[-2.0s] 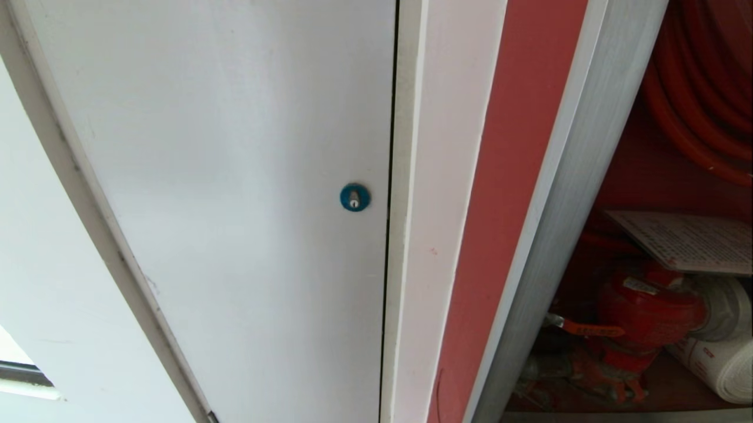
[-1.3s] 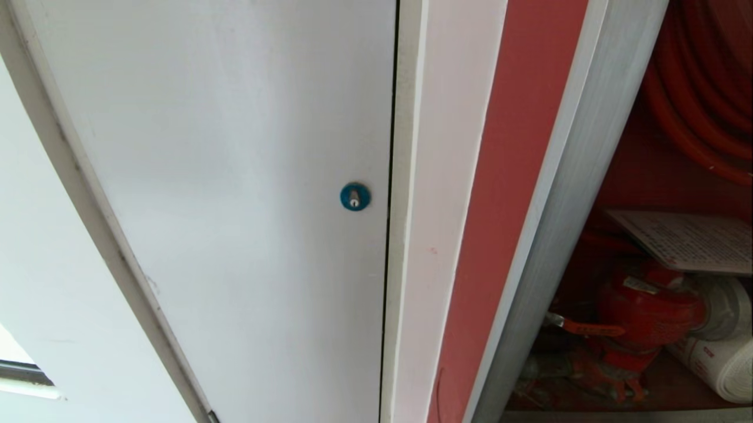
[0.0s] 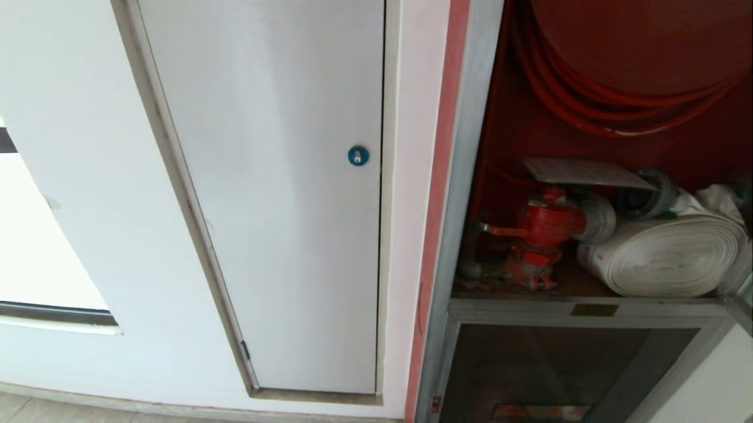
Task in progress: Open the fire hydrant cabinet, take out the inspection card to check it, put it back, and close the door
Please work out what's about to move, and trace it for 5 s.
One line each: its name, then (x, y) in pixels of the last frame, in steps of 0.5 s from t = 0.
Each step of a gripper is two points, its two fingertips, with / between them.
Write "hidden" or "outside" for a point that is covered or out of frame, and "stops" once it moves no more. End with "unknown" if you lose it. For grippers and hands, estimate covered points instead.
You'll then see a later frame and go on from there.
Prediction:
frosted glass cabinet door with sticker: (745, 301) (730, 259) (719, 228) (714, 214) stops

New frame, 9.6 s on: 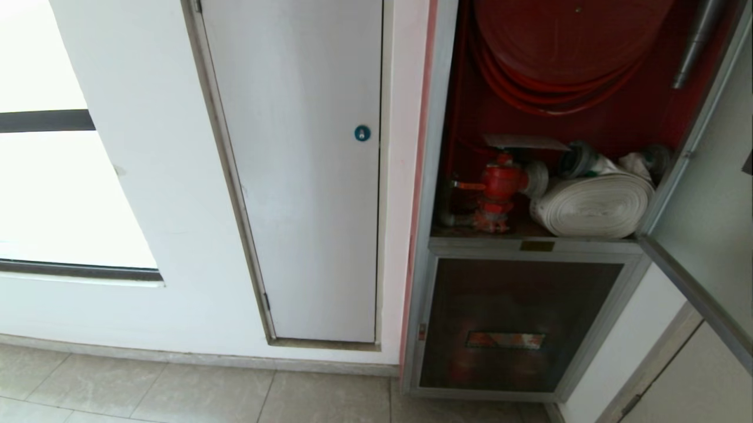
frosted glass cabinet door with sticker: (713, 211) (714, 218) (714, 225) (709, 227) (697, 211) (671, 173) (625, 134) (595, 124) (583, 121) stops
robot's right gripper: outside outside outside outside outside (715, 148)/(717, 149) (626, 133)/(627, 133) (582, 123)/(583, 123) (566, 131)/(567, 131) (572, 137)/(573, 137) (631, 144)/(632, 144)

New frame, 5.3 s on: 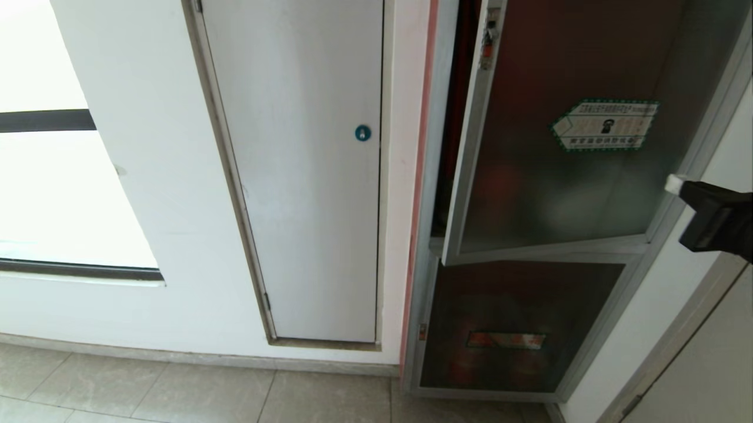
frosted glass cabinet door with sticker: (584, 121) (584, 121) (584, 121) (584, 121) (584, 121) (584, 121) (584, 121) (584, 121) (584, 121) (588, 125) (612, 138)
robot's right gripper: (706, 152)/(707, 152) outside outside outside outside stops

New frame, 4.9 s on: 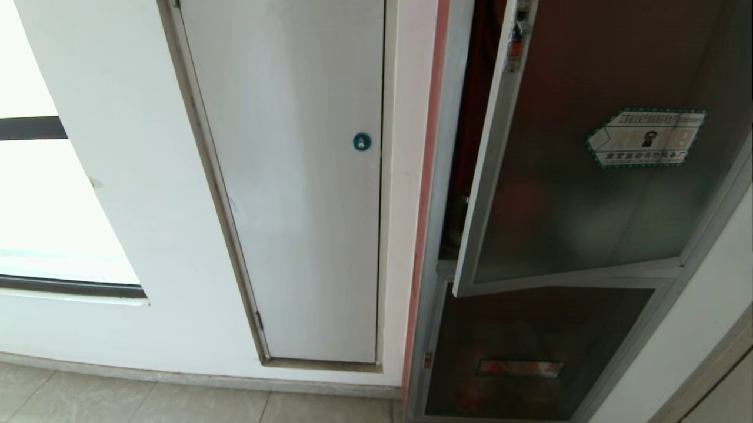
frosted glass cabinet door with sticker: (609, 135) (630, 156) (659, 200) (667, 229) (676, 259) (682, 282) stops

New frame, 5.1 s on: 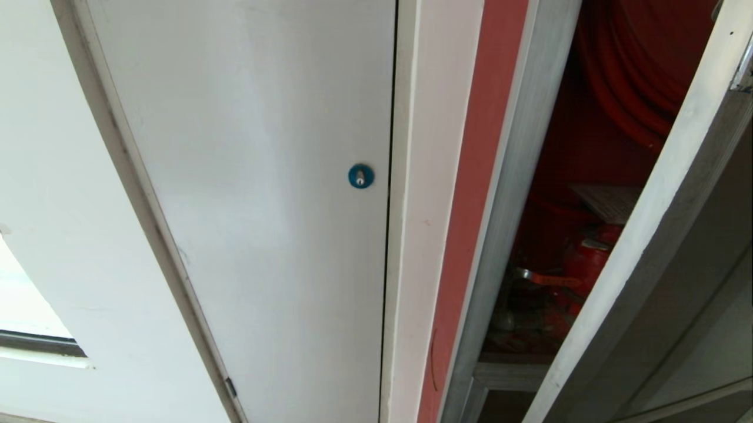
frosted glass cabinet door with sticker: (682, 282) (682, 282) (682, 282) (681, 280) (666, 246) (649, 213) (644, 204) (638, 195) stops
robot's right gripper: outside outside (734, 296)/(733, 294) (695, 247)/(695, 246) (660, 220)/(661, 219) (621, 189)/(622, 188) (586, 181)/(587, 181) (576, 177)/(577, 176) (574, 174)/(575, 174) (587, 179)/(588, 179) (611, 175)/(612, 174)

